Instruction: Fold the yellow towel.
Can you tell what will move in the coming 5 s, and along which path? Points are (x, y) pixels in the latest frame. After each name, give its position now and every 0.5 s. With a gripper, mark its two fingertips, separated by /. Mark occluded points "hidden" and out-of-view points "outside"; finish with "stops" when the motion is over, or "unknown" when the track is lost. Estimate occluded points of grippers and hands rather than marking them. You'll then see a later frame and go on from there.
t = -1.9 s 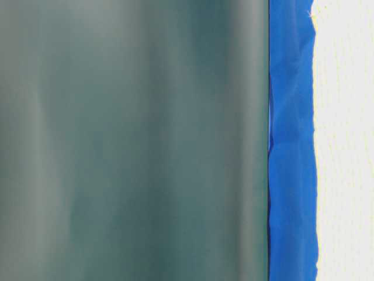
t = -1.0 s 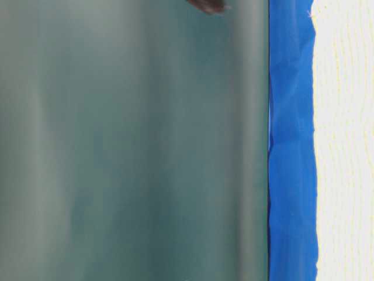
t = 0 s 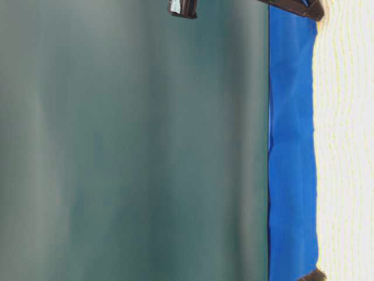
yellow checked towel: (345, 139) (344, 139) (340, 138) (327, 140) (338, 135) (355, 129) (361, 133) (367, 138) stops
left gripper: (326, 276)/(320, 270) (325, 278)/(321, 273) (302, 269)/(299, 265) (273, 277)/(270, 273) outside outside outside outside outside outside outside
right gripper: (323, 15)/(318, 20) (321, 16)/(317, 20) (305, 20)/(301, 24) (277, 16)/(273, 20) outside outside outside outside outside outside outside

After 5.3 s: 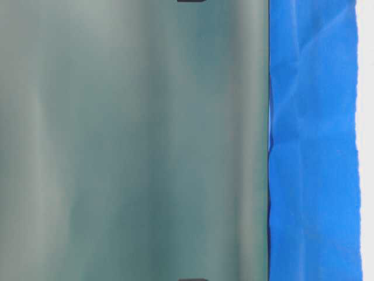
yellow checked towel: (366, 136) (361, 133) (313, 135) (304, 141) (302, 153) (300, 118) (296, 62) (300, 57) (313, 82) (327, 108) (331, 122)
left gripper: outside outside outside outside (243, 227)/(239, 220) (249, 146)/(244, 140) (250, 37)/(244, 35) (265, 19)/(259, 18) (298, 53)/(290, 49) (331, 87)/(321, 80) (324, 123)/(312, 115)
right gripper: outside outside outside outside (233, 42)/(229, 47) (228, 69)/(225, 73) (229, 84)/(225, 88) (232, 100)/(229, 103) (236, 119)/(233, 123) (241, 138)/(237, 142) (240, 141)/(236, 145)

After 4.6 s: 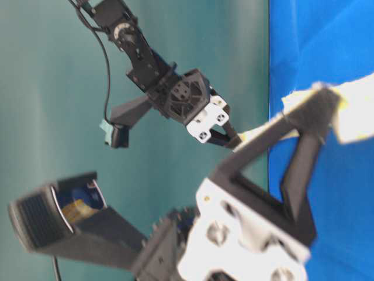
yellow checked towel: (330, 114) (331, 125) (332, 136) (333, 146) (333, 146) (333, 146) (333, 146) (333, 146) (333, 146) (328, 147) (322, 148)
left gripper: (339, 95)/(328, 88) (319, 133)/(307, 124) (298, 170)/(286, 160) (277, 207)/(264, 196) (231, 201)/(223, 195) (231, 194)/(225, 190) (273, 184)/(267, 181) (298, 178)/(292, 175) (297, 178)/(293, 175) (283, 178)/(280, 175) (265, 178)/(263, 176)
right gripper: (242, 142)/(238, 146) (240, 141)/(236, 145) (238, 140)/(233, 144) (236, 138)/(230, 141) (224, 86)/(217, 90) (228, 86)/(223, 90) (269, 98)/(264, 103) (295, 106)/(291, 111) (299, 107)/(296, 111) (289, 108)/(286, 112) (276, 110)/(273, 113)

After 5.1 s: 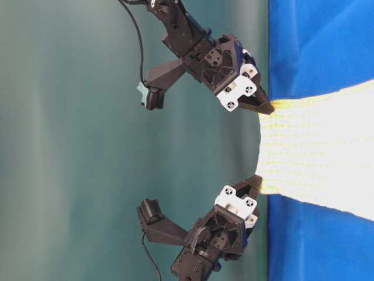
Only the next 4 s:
yellow checked towel: (321, 149) (320, 146) (325, 145) (336, 144) (348, 142) (352, 146) (354, 149) stops
left gripper: (262, 178)/(259, 176) (261, 174)/(258, 172) (280, 182)/(276, 178) (316, 194)/(311, 190) (352, 206)/(345, 201) (368, 213)/(365, 208) (373, 225)/(369, 207) (309, 247)/(287, 219) outside
right gripper: (273, 110)/(271, 114) (275, 104)/(272, 107) (293, 87)/(288, 92) (317, 80)/(312, 86) (342, 73)/(335, 80) (362, 77)/(357, 83) (373, 76)/(372, 85) (295, 58)/(271, 80) outside

